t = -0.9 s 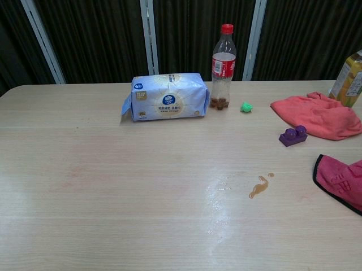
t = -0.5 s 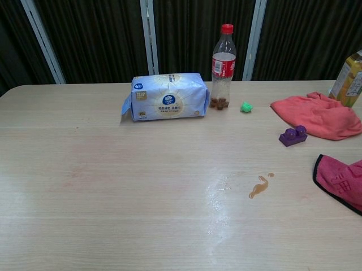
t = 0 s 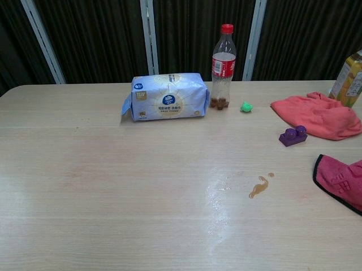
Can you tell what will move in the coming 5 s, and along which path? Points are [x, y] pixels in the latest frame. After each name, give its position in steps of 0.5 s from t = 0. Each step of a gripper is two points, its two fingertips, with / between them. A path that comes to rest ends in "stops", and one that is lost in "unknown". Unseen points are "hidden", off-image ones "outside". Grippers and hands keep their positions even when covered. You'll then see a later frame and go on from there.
magenta cloth with black trim: [355, 186] [355, 186] [355, 186] [355, 186] [358, 187] [321, 185] [279, 188] [283, 190] [327, 179] [307, 183] [277, 191]
right gripper: outside outside outside [359, 163]/[361, 195] [361, 164]/[361, 186] [316, 158]/[317, 178] [268, 162]/[271, 180] [274, 165]/[278, 183] [322, 150]/[325, 167] [297, 156]/[300, 175] [266, 164]/[269, 185]

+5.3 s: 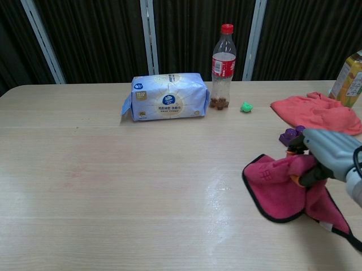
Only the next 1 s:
magenta cloth with black trim: [294, 189] [356, 155] [331, 166]

